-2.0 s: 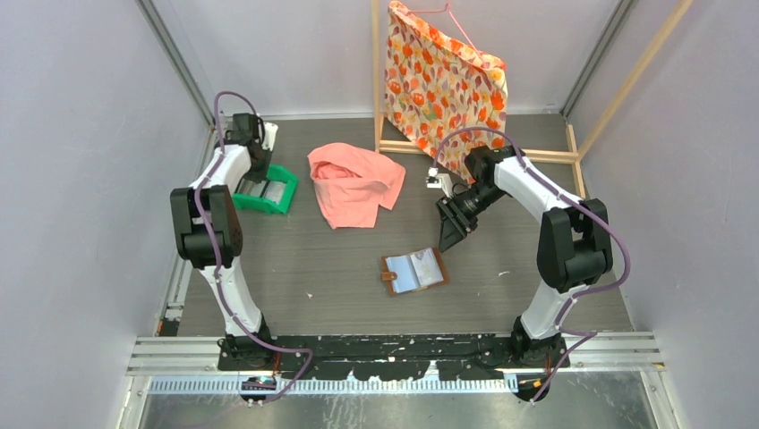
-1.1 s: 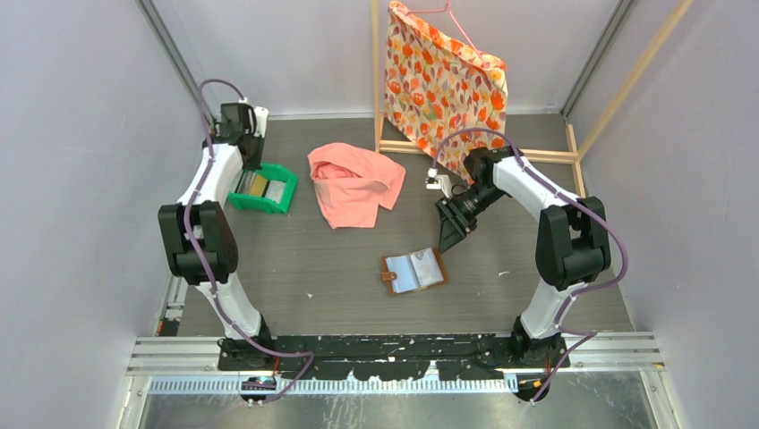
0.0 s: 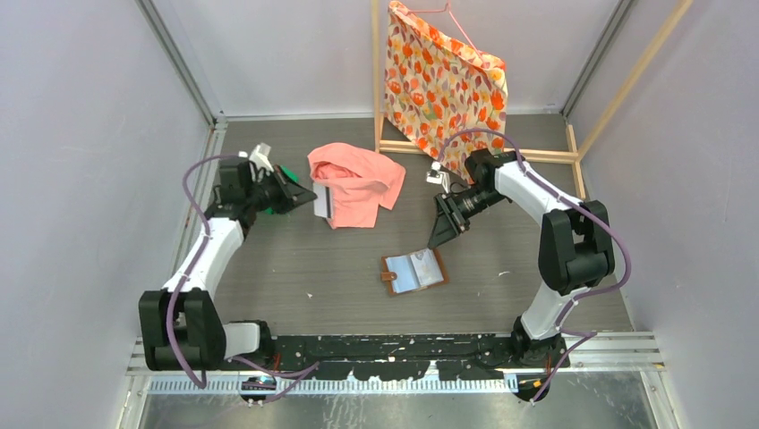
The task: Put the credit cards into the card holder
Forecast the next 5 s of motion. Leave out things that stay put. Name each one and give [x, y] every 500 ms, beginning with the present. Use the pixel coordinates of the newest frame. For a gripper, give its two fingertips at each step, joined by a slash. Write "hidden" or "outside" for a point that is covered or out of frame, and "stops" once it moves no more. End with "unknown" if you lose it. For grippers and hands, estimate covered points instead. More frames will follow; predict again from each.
white card with black stripe: [323, 200] [379, 216] [406, 224] [419, 229] [422, 229] [423, 231] [416, 239] [401, 258] [402, 273] stops
robot's left gripper: [316, 196]/[316, 195] [377, 212]/[377, 212] [399, 218]/[399, 218] [411, 223]/[412, 222] [410, 227]/[416, 221] [420, 236]/[422, 233] [411, 243]/[412, 243] [401, 263]/[401, 263] [401, 276]/[402, 275] stops
robot's right gripper: [429, 246]/[432, 244] [421, 235]/[423, 237] [424, 226]/[425, 230] [424, 225]/[426, 227] [427, 224]/[427, 224] [428, 227]/[428, 227] [432, 233]/[433, 233] [444, 244]/[447, 243] [439, 256]/[443, 255] stops

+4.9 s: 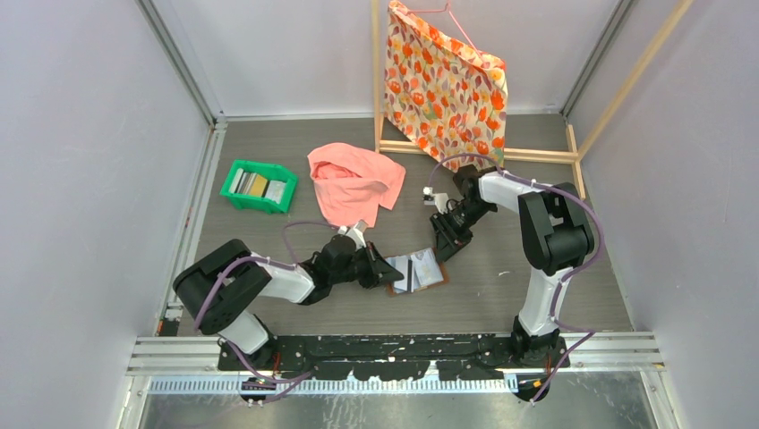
robot's left gripper: [402, 276]/[403, 276] [403, 279]/[404, 278] [404, 278]/[405, 278] [407, 276]/[407, 275] [409, 276]/[409, 275] [411, 273]/[411, 273] [415, 273]/[415, 273] [413, 272]/[413, 272] [414, 272]/[415, 272] [416, 274]/[421, 269] [416, 275]/[428, 267]

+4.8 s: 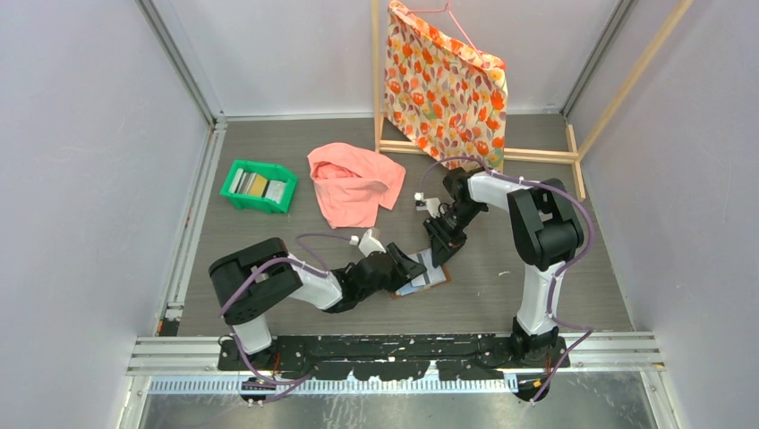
white card with black stripe: [417, 270] [413, 272] [409, 274] [401, 275] [392, 276] [383, 278] [382, 277] [383, 276] [391, 278] stops
brown leather card holder: [417, 273] [413, 275] [409, 276] [401, 277] [391, 278] [382, 279] stops
robot's left gripper: [416, 274]/[425, 268] [410, 277]/[424, 269] [403, 279]/[418, 273] [399, 278]/[419, 272] [387, 278]/[413, 276] [376, 278]/[406, 280] [370, 278]/[398, 275] [376, 280]/[401, 277] [383, 281]/[397, 279] stops
robot's right gripper: [434, 266]/[439, 264] [434, 266]/[438, 264] [433, 266]/[437, 264] [426, 265]/[429, 264] [423, 264]/[427, 264] [422, 265]/[426, 264] [422, 265]/[425, 265] [419, 268]/[421, 268] [410, 278]/[411, 278] stops

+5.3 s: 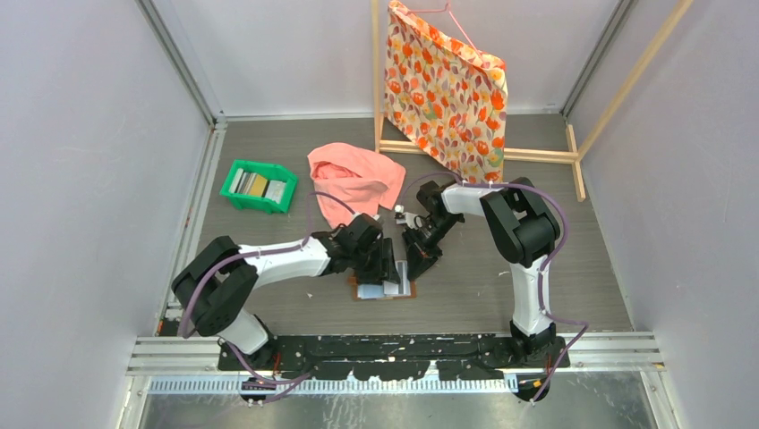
brown leather card holder: [383, 281] [387, 282] [387, 282] [387, 282] [387, 282] [387, 282] [387, 282] [389, 281] [394, 276] [398, 265] [402, 272]
robot's left gripper: [383, 283]/[399, 281] [388, 285]/[403, 284] [362, 263]/[390, 265] [333, 285]/[364, 285] [343, 282]/[367, 282] [339, 278]/[359, 278] [345, 281]/[348, 281] [356, 272]/[357, 272] [362, 262]/[363, 262] [389, 237]/[390, 237] [411, 268]/[412, 268]
robot's right gripper: [409, 279]/[410, 279] [409, 279]/[411, 279] [411, 268]/[414, 266] [412, 269]/[415, 267] [413, 270]/[415, 268] [413, 270]/[415, 268] [413, 270]/[416, 268] [414, 263]/[419, 262] [415, 260]/[421, 259] [420, 253]/[424, 248] [430, 240]/[434, 238]

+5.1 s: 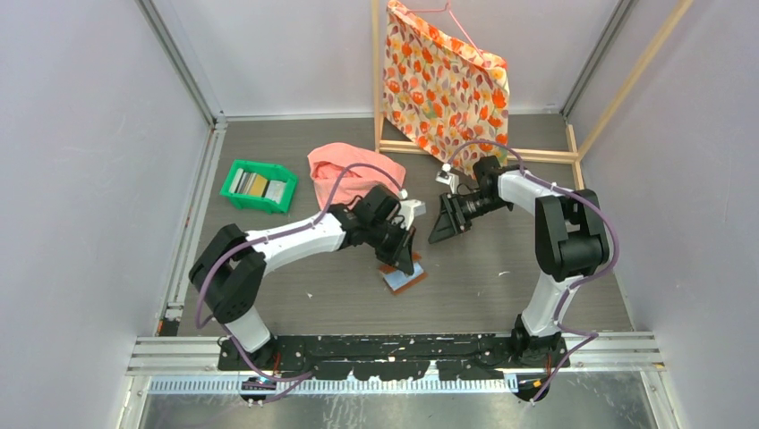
robot's left gripper: [412, 272]/[413, 272] [414, 296]/[421, 297] [418, 276]/[427, 279] [367, 264]/[378, 266] [372, 272]/[386, 272] [377, 276]/[392, 274] [382, 275]/[395, 272] [387, 275]/[392, 273] [377, 273]/[387, 271] [365, 258]/[389, 258] [380, 269]/[397, 266]
robot's right gripper: [430, 240]/[434, 239] [431, 241]/[436, 241] [425, 245]/[430, 244] [408, 250]/[409, 249] [414, 275]/[415, 274] [414, 276]/[416, 274] [417, 277]/[418, 275] [419, 280]/[421, 278] [418, 276]/[419, 274] [420, 276]/[421, 274] [431, 277]/[431, 274]

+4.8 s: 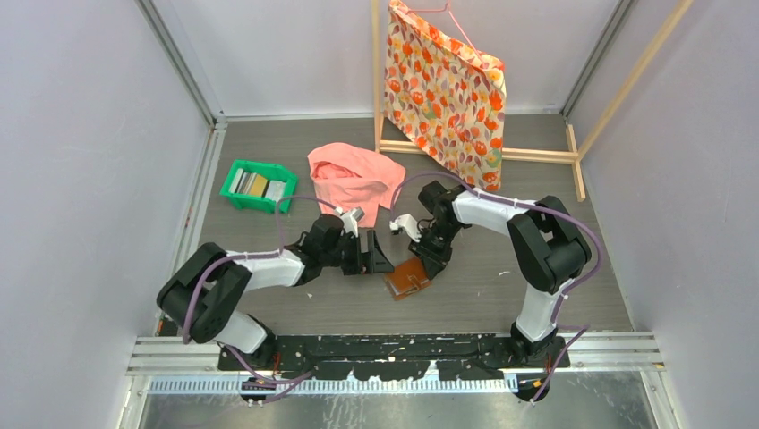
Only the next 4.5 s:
brown leather card holder: [407, 279] [407, 279] [407, 281] [409, 282] [407, 264] [401, 244] [390, 230] [383, 234] [382, 242] hidden
robot's left gripper: [373, 270]/[393, 268] [389, 271]/[401, 267] [395, 278]/[403, 272] [403, 276]/[404, 275] [399, 265]/[400, 264] [394, 240]/[395, 239] [379, 227]/[380, 226] [373, 233]/[374, 231] [373, 240]/[373, 238] [372, 240]/[373, 238]
robot's right gripper: [429, 277]/[430, 274] [431, 277]/[431, 274] [430, 278]/[431, 274] [431, 277]/[432, 274] [428, 253]/[431, 243] [415, 252]/[424, 242] [422, 246]/[431, 237] [414, 260]/[416, 227] [395, 263]/[392, 226] [387, 258]/[387, 236]

